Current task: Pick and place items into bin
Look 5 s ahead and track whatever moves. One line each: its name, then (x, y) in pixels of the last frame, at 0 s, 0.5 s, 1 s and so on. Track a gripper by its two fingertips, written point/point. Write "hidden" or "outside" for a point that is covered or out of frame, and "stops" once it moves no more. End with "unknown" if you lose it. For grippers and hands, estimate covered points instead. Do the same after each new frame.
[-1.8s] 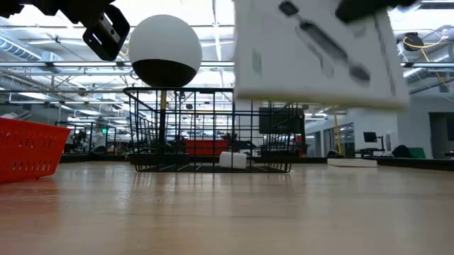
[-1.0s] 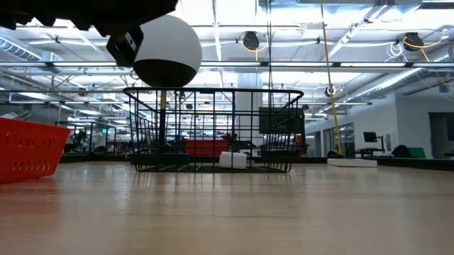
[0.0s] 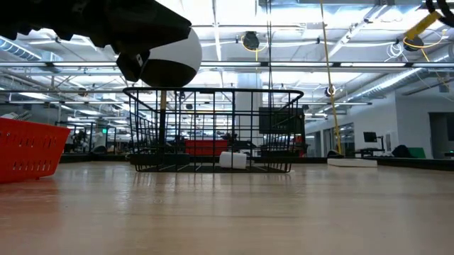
white and green Acer card reader box: (352, 163) (352, 163) (352, 163) (352, 163) (352, 163) (352, 163) (352, 163) (352, 163) (342, 164) (348, 165) (376, 169)
right gripper: outside outside outside (399, 100)/(397, 98) (355, 121)/(352, 119) (342, 132)/(339, 131) (341, 145)/(338, 144) (352, 159)/(349, 159) (343, 160)/(340, 159) (350, 161)/(348, 161) (383, 164)/(379, 163)

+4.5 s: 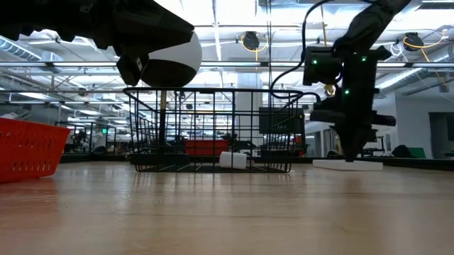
white and green Acer card reader box: (348, 165) (376, 169) (404, 172) (389, 179) (328, 188) (317, 187) (306, 185) (294, 183) (281, 172) (268, 162) (261, 153)
left gripper: (194, 31)/(191, 37) (193, 30)/(190, 36) (192, 29)/(189, 35) (192, 28)/(189, 34) (188, 20)/(187, 28) (202, 76)/(200, 81) (216, 131)/(213, 134) (231, 187)/(226, 187) (222, 184)/(217, 184) (213, 181)/(209, 181) (209, 179)/(204, 179)
right gripper: (350, 161)/(348, 161) (383, 164)/(379, 163) (415, 167)/(411, 166) (406, 171)/(401, 170) (343, 178)/(336, 174) (340, 172)/(334, 169) (338, 167)/(332, 164) (336, 161)/(331, 159) (339, 156)/(334, 152) (343, 151)/(337, 146) (333, 140)/(327, 134)

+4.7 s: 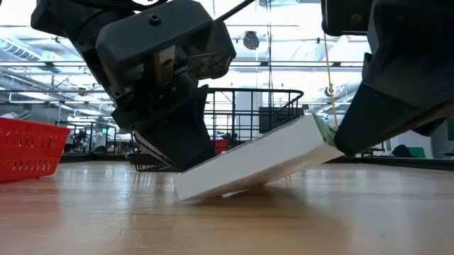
white and green Acer card reader box: (262, 157) (261, 151) (259, 144) (257, 137) (279, 144) (293, 145) (305, 145) (330, 157) (376, 208) (359, 203) (310, 190)
left gripper: (210, 180)/(205, 180) (209, 179)/(204, 179) (207, 178)/(202, 178) (206, 177)/(201, 177) (243, 158)/(237, 160) (260, 149)/(254, 152) (271, 143)/(266, 146) (285, 129)/(280, 132) (312, 94)/(307, 99) (303, 110)/(297, 117) (270, 146)/(264, 149)
right gripper: (344, 149)/(338, 144) (326, 133)/(320, 127) (307, 117)/(302, 111) (289, 101)/(284, 94) (286, 110)/(281, 105) (288, 107)/(283, 102) (293, 102)/(288, 97) (306, 111)/(300, 105) (345, 147)/(338, 142) (400, 174)/(390, 167) (315, 163)/(309, 158)

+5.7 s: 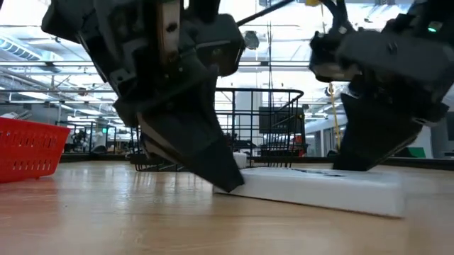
white and green Acer card reader box: (310, 189) (311, 188) (315, 179) (281, 152) (239, 137) (240, 132) (276, 120) (311, 109) (395, 147) (453, 178) (453, 178)
left gripper: (237, 186)/(231, 187) (216, 194)/(211, 195) (214, 194)/(209, 195) (205, 180)/(200, 180) (207, 177)/(202, 177) (211, 176)/(206, 176) (232, 170)/(227, 170) (253, 163)/(247, 165) (273, 145)/(267, 148) (284, 132)/(279, 136) (283, 132)/(277, 136)
right gripper: (339, 178)/(333, 175) (328, 169)/(323, 165) (336, 152)/(330, 148) (347, 102)/(342, 96) (304, 103)/(297, 95) (280, 93)/(274, 86) (265, 102)/(259, 96) (249, 111)/(244, 106) (303, 126)/(298, 122) (377, 147)/(372, 144) (413, 165)/(408, 162)

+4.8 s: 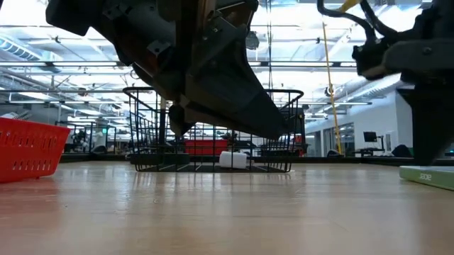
white and green Acer card reader box: (453, 178) (453, 178) (429, 180) (405, 182) (394, 182) (391, 182) (375, 183) (355, 188) (342, 183) (337, 174) (277, 148)
left gripper: (283, 132)/(277, 136) (283, 132)/(277, 136) (283, 132)/(277, 136) (283, 131)/(277, 135) (287, 133)/(281, 137) (288, 138)/(283, 142) (269, 157)/(263, 159) (248, 177)/(243, 178) (236, 184)/(231, 186) (231, 186)/(226, 188) (222, 181)/(217, 182)
right gripper: (423, 165)/(417, 163) (399, 164)/(394, 161) (391, 167)/(385, 163) (375, 168)/(369, 164) (399, 167)/(396, 164) (449, 170)/(448, 168) (422, 181)/(416, 178) (371, 181)/(364, 177) (348, 167)/(342, 163) (344, 150)/(338, 145) (330, 121)/(323, 114)

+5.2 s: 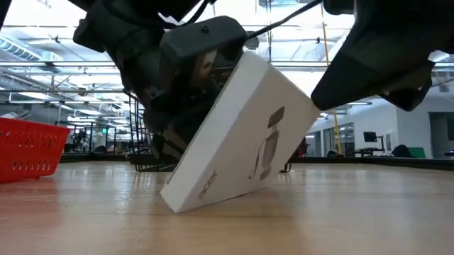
white and green Acer card reader box: (241, 135) (239, 136) (290, 140) (346, 143) (363, 138) (367, 133) (293, 154) (178, 181) (172, 180) (190, 185) (216, 190)
left gripper: (216, 177)/(211, 178) (222, 175)/(217, 175) (239, 173)/(233, 175) (259, 169)/(254, 171) (280, 151)/(274, 155) (292, 138)/(286, 143) (303, 121)/(298, 126) (280, 110)/(274, 114) (196, 135)/(191, 138) (174, 156)/(169, 158) (182, 164)/(177, 165)
right gripper: (320, 107)/(313, 99) (309, 107)/(302, 99) (295, 108)/(289, 101) (286, 109)/(281, 103) (296, 109)/(291, 103) (306, 105)/(301, 100) (323, 125)/(318, 119) (308, 156)/(302, 151) (246, 166)/(240, 161) (252, 175)/(245, 167) (294, 176)/(287, 168)

